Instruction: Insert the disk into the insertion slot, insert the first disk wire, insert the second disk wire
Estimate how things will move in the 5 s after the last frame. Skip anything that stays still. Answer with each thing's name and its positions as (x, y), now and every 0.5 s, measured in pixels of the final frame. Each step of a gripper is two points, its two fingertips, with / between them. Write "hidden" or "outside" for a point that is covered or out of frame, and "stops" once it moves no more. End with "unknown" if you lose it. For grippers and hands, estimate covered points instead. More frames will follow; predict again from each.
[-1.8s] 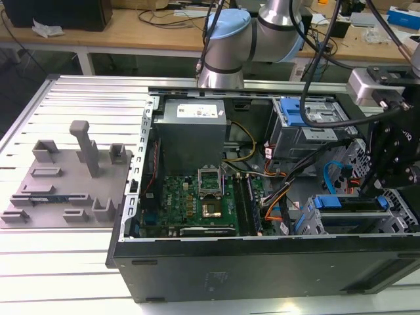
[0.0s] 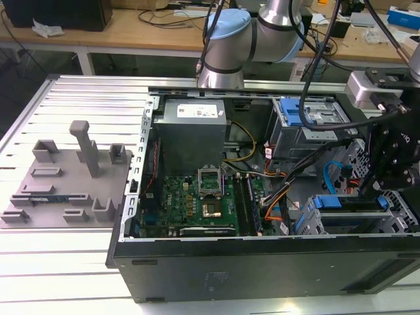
gripper: (369, 189)/(371, 193) (369, 190)/(371, 194) (369, 190)/(370, 194) (369, 190)/(370, 194) (372, 181)/(374, 185) (371, 178)/(374, 181) (372, 178)/(374, 182) (372, 179)/(375, 183) (373, 180)/(375, 184) stops

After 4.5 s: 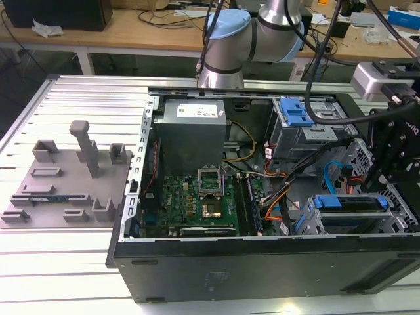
gripper: (374, 182)/(376, 186) (373, 183)/(375, 187) (372, 184)/(375, 188) (372, 185)/(374, 189) (371, 186)/(373, 190) (371, 187)/(373, 191) (372, 188)/(374, 192) (371, 190)/(373, 194) (369, 191)/(371, 195) stops

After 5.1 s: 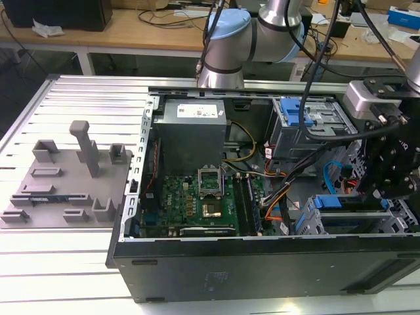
gripper: (367, 192)/(370, 199) (370, 184)/(376, 196) (374, 179)/(381, 190) (374, 179)/(381, 190) (374, 179)/(381, 190) (374, 179)/(381, 190) (374, 178)/(381, 188) (364, 162)/(371, 170) (360, 163)/(367, 172) (357, 165)/(364, 173) (354, 165)/(361, 173)

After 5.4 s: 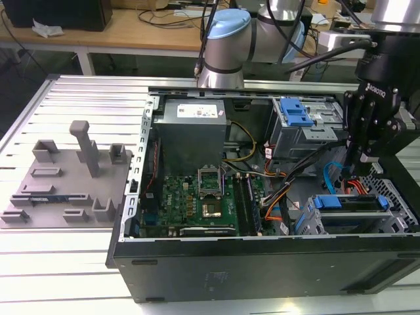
gripper: (353, 165)/(360, 173) (351, 166)/(358, 175) (349, 167)/(355, 175) (348, 168)/(354, 176) (347, 168)/(354, 176) (348, 170)/(352, 174) (349, 171)/(351, 173) stops

